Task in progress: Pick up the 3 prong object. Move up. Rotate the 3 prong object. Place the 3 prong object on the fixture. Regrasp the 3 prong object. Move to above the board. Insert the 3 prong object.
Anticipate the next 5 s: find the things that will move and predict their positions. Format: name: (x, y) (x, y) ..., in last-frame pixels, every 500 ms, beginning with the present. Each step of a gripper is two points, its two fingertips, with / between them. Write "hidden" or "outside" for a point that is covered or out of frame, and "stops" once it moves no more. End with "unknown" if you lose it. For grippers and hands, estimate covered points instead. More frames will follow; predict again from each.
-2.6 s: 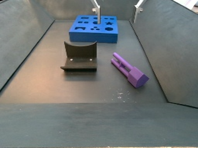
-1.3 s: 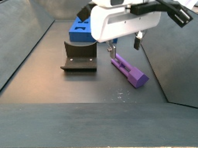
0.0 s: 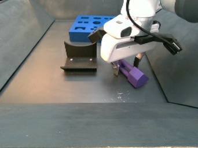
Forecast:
purple three-prong object: (131, 71) (132, 71) (132, 70) (132, 64) (133, 58) (134, 51) (132, 49) (128, 48) (123, 47) (119, 45) (119, 42)
gripper: (117, 73)/(134, 66) (122, 71)/(129, 68) (122, 69)/(130, 67) (121, 65)/(129, 63) (122, 57)/(130, 55) (122, 48)/(131, 46) (121, 48)/(132, 47) (121, 47)/(133, 49) (121, 46)/(132, 49) (122, 45)/(131, 50) (124, 45)/(130, 51)

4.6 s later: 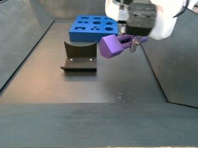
purple three-prong object: (119, 44) (120, 42) (121, 40) (123, 41) (125, 41) (127, 41) (128, 41) (128, 48) (127, 56) (124, 63) (122, 64)
gripper: (123, 45)/(131, 50) (124, 45)/(129, 51) (126, 45)/(127, 51) (128, 45)/(125, 50) (130, 46)/(123, 50) (131, 46)/(122, 49) (132, 47)/(121, 48) (132, 51)/(121, 51) (130, 62)/(119, 62) (128, 69)/(118, 69) (134, 65)/(112, 64)

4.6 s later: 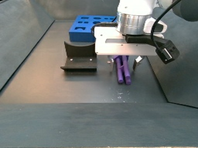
gripper: (132, 69)/(114, 69) (135, 62)/(112, 62) (138, 51)/(113, 51) (138, 48)/(115, 51) (134, 46)/(118, 54) (131, 45)/(122, 56) (127, 44)/(126, 57) (123, 44)/(131, 57) (119, 45)/(135, 57) (116, 46)/(138, 55) (114, 47)/(139, 53)

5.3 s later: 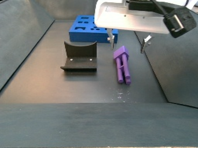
purple three-prong object: (122, 64) (122, 64) (122, 64) (123, 64) (124, 63) (126, 55) (128, 47) (131, 33) (132, 19) (125, 11) (109, 7)
gripper: (114, 49)/(139, 52) (114, 51)/(139, 52) (113, 60)/(137, 61) (112, 68)/(135, 69) (118, 70)/(128, 70) (119, 61)/(130, 61) (120, 53)/(131, 54) (122, 41)/(134, 41) (124, 25)/(138, 26) (115, 19)/(128, 20) (101, 16)/(114, 16)

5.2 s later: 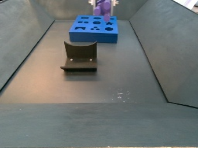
purple three-prong object: (103, 6) (93, 4) (81, 9) (81, 12) (81, 15) (81, 28) (80, 40) (79, 44) stops
gripper: (97, 15)/(109, 15) (87, 13)/(99, 14) (76, 15)/(88, 16) (73, 13)/(85, 14) (73, 13)/(85, 14) (75, 30)/(86, 30) (75, 48)/(85, 48) (71, 50)/(89, 50) (66, 39)/(90, 40) (63, 24)/(89, 24) (62, 0)/outside

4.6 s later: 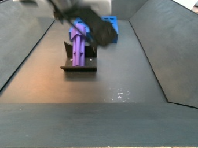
purple three-prong object: (79, 44) (79, 44) (79, 44) (79, 44) (79, 44) (79, 44) (79, 44) (79, 44) (79, 44) (79, 44) (76, 40)
gripper: (63, 20)/(88, 20) outside outside outside outside outside outside (66, 7)/(92, 5) (69, 27)/(92, 25) (70, 40)/(92, 39) (75, 41)/(84, 41)

